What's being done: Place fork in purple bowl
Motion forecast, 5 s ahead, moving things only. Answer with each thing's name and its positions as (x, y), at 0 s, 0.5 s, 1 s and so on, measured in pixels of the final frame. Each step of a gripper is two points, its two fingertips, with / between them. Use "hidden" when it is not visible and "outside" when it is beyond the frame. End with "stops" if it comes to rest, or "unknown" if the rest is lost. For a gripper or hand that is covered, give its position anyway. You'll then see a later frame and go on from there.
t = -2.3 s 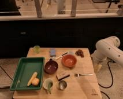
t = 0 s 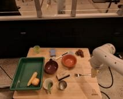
robot's right gripper: (93, 77)/(89, 63) (91, 79)/(87, 65) (88, 81)/(84, 67) (86, 81)/(82, 68) (84, 82)/(81, 69) (84, 82)/(81, 70) (84, 83)/(82, 70) (84, 82)/(83, 71) (85, 80)/(84, 73) (85, 78)/(85, 74) (84, 74)/(83, 73)

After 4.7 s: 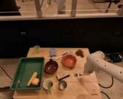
silver fork: (83, 75) (83, 75) (83, 75) (83, 75) (83, 75) (83, 75) (83, 75) (84, 76) (84, 76) (84, 73) (83, 71)
robot's right gripper: (85, 75)/(85, 74) (82, 73)/(82, 72) (79, 71)/(79, 70) (82, 76)/(80, 67) (83, 79)/(80, 66) (84, 80)/(81, 68) (84, 80)/(82, 72) (84, 77)/(83, 76) (84, 77)/(83, 76) (83, 76)/(83, 75) (83, 71)/(83, 70)

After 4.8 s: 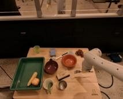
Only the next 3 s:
silver fork: (84, 72) (81, 69) (79, 68) (75, 68) (71, 67) (68, 67) (64, 66)
robot's right gripper: (83, 73)/(83, 72) (83, 70)/(83, 69) (79, 69)/(78, 68) (75, 68)/(75, 67) (71, 68)/(71, 67) (68, 69)/(67, 68) (64, 69)/(63, 69)

